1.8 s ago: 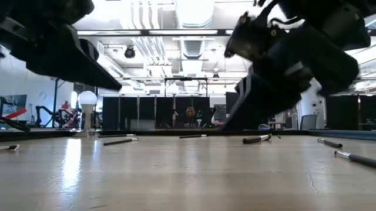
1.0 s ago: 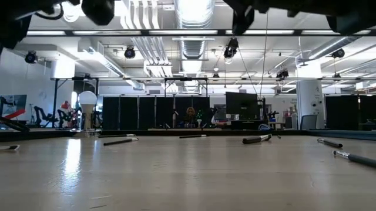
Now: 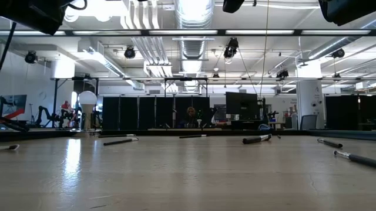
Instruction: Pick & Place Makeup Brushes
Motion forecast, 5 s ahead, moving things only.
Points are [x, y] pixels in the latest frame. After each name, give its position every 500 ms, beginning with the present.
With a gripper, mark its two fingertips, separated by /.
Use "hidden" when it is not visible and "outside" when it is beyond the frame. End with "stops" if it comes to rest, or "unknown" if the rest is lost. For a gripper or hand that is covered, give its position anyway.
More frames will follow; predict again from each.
slim black makeup brush: hidden [185, 5] [185, 12] [185, 16] [210, 23] [268, 25] [361, 2] hidden hidden hidden hidden
robot's left gripper: outside outside [188, 18]/[188, 18] [188, 24]/[188, 23] [188, 26]/[188, 25] [186, 39]/[188, 34] [185, 43]/[187, 38] [185, 47]/[186, 42] [183, 51]/[184, 47] [183, 54]/[184, 51] [183, 56]/[184, 52]
robot's right gripper: outside outside/[188, 0] outside/[197, 1] outside outside [253, 9]/[253, 10] outside outside outside outside outside

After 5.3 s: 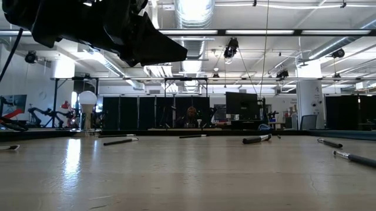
thick black makeup brush: [257, 139] [257, 139] [257, 139] [258, 139] [261, 139] [263, 139] [266, 138] [273, 131] hidden hidden hidden
robot's left gripper: [182, 56]/[184, 53] [178, 61]/[178, 60] [170, 65]/[170, 65] [169, 69]/[169, 69] [168, 72]/[168, 72] [168, 73]/[168, 73] [168, 76]/[168, 76] [167, 77]/[167, 77] [168, 74]/[168, 74] [168, 76]/[168, 76] [167, 78]/[167, 78]
robot's right gripper: outside outside [290, 72]/[290, 72] [261, 111]/[263, 112] [260, 131]/[269, 133] [245, 136]/[252, 137] [238, 145]/[240, 144] [239, 128]/[239, 128] [310, 76]/[310, 76] outside outside

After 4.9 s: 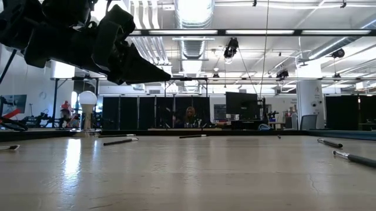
robot's left gripper: [168, 77]/[168, 77] [167, 79]/[167, 79] [167, 79]/[167, 79] [167, 79]/[167, 79] [167, 79]/[167, 79] [167, 79]/[167, 79] [167, 79]/[167, 79] [167, 79]/[167, 79] [167, 79]/[167, 79] [164, 80]/[164, 80] [160, 87]/[160, 87]
robot's right gripper: outside outside outside outside outside outside outside outside outside [271, 61]/[271, 61] [276, 108]/[276, 108]

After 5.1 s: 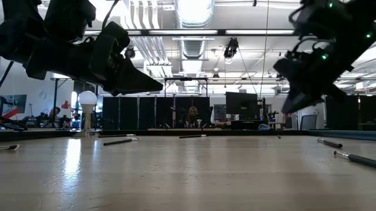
black and silver makeup brush: [330, 143] [331, 143] [321, 135] [270, 96] [226, 62] [209, 52] [192, 41] [183, 37] [186, 42] [222, 41] [280, 38]
robot's left gripper: [160, 87]/[160, 87] [160, 87]/[160, 87] [160, 88]/[160, 88] [163, 75]/[163, 75] [183, 63]/[183, 58] [196, 43]/[195, 35] [200, 34]/[199, 29] [194, 62]/[194, 61] [195, 63]/[195, 62] [196, 64]/[196, 63] [193, 78]/[195, 71]
robot's right gripper: [284, 114]/[286, 114] [314, 135]/[325, 136] [306, 144]/[310, 144] [255, 110]/[255, 110] [199, 29]/[199, 29] outside outside outside/[194, 6] [177, 5]/[181, 15] [177, 11]/[177, 12] [259, 19]/[259, 20]

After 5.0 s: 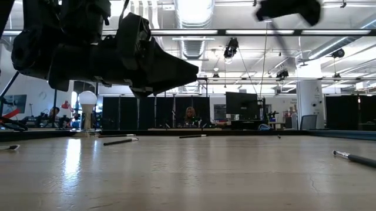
black and silver makeup brush: [280, 38] [364, 13] hidden hidden hidden hidden hidden hidden hidden hidden hidden
robot's left gripper: [193, 78]/[195, 71] [193, 80]/[195, 74] [193, 84]/[195, 78] [193, 86]/[195, 81] [192, 92]/[195, 87] [192, 92]/[194, 87] [192, 91]/[194, 88] [192, 92]/[193, 91] [191, 96]/[191, 96] [160, 84]/[160, 84] [111, 109]/[111, 109]
robot's right gripper: [259, 19]/[259, 20] outside outside outside outside outside outside [305, 38]/[305, 38] [255, 35]/[255, 35] [215, 53]/[215, 53] [209, 57]/[209, 57]

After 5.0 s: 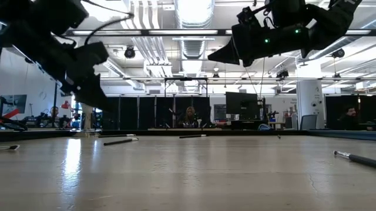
slim black makeup brush: [117, 136] [117, 136] [117, 136] [117, 136] [118, 136] [121, 130] [129, 114] [143, 98] [161, 82] [168, 62] [169, 55]
robot's left gripper: [111, 109]/[111, 109] [115, 127]/[120, 126] [124, 119]/[129, 120] [123, 122]/[128, 124] [128, 131]/[132, 133] [130, 134]/[131, 134] [144, 105]/[144, 105] [153, 87]/[153, 87] [165, 58]/[165, 58] [171, 34]/[171, 34] [174, 24]/[174, 24]
robot's right gripper: [209, 57]/[209, 57] [209, 56]/[209, 56] [209, 56]/[209, 56] [209, 56]/[209, 56] [209, 57]/[209, 57] [209, 56]/[209, 56] [209, 57]/[209, 57] [209, 57]/[209, 57] [199, 63]/[199, 63] [179, 52]/[181, 57] [174, 36]/[175, 43]

